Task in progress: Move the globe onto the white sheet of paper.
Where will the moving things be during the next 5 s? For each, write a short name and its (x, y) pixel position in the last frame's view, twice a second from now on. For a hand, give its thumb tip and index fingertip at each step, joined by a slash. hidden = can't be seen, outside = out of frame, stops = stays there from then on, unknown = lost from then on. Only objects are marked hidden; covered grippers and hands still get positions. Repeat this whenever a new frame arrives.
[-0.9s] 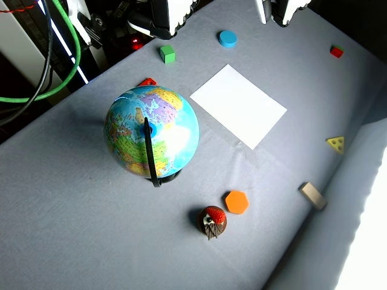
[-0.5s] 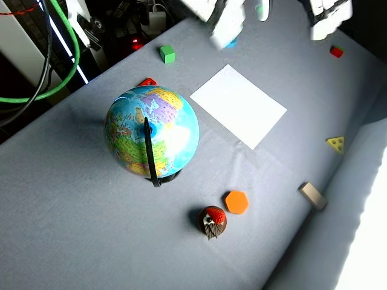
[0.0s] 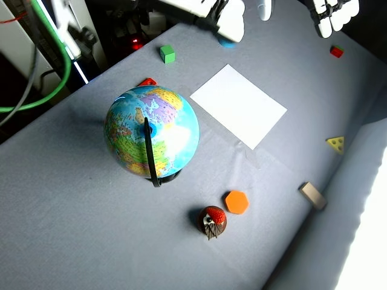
left robot hand: (197, 0)/(242, 6) (158, 34)/(215, 74) (130, 70)/(192, 126) (115, 103)/(172, 173) (97, 132)/(145, 217) (60, 146)/(117, 206) (41, 150)/(108, 181) (60, 152)/(125, 176) (80, 154)/(142, 170) (93, 149)/(152, 162) (99, 149)/(155, 162)
right robot hand: (265, 19)/(326, 37) (236, 42)/(288, 63) (208, 58)/(253, 79) (200, 64)/(242, 80) (200, 69)/(241, 83) (200, 72)/(239, 88) (198, 73)/(236, 90) stops

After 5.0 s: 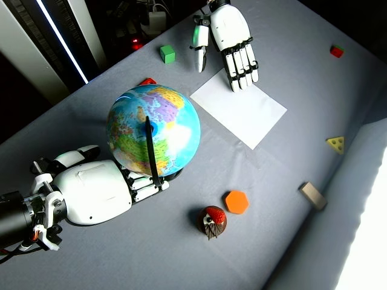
globe on black stand: (154, 132) (161, 128) (190, 114) (221, 103) (240, 93) (260, 82) (266, 77) (264, 77) stops
left robot hand: (99, 149)/(155, 162) (105, 146)/(159, 158) (130, 134)/(182, 147) (154, 125)/(205, 135) (177, 115)/(220, 123) (200, 104)/(235, 112) (210, 99)/(241, 106) (207, 98)/(240, 105) (197, 93)/(233, 105) (179, 82)/(218, 107) (161, 72)/(204, 109)
right robot hand: (200, 72)/(235, 91) (200, 72)/(235, 91) (199, 71)/(235, 91) (197, 70)/(234, 90) (196, 67)/(233, 87) (194, 64)/(232, 84) (193, 64)/(230, 84) (191, 66)/(228, 86) (186, 67)/(224, 88) (178, 64)/(217, 86) (171, 62)/(211, 84)

